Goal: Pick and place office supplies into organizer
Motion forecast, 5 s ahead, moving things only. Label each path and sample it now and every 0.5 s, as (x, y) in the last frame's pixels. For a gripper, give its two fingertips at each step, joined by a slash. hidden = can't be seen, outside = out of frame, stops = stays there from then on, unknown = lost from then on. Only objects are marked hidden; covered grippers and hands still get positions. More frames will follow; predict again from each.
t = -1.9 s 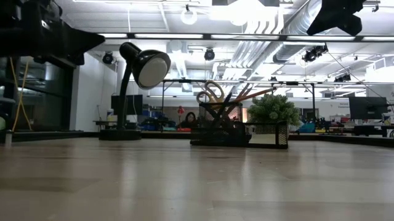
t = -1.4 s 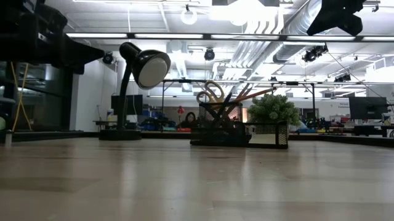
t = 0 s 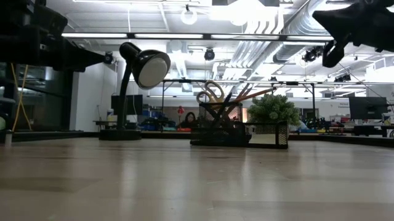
robot's right gripper: (312, 15)/(312, 15) (311, 51)/(311, 51) (311, 53)/(310, 53) stops

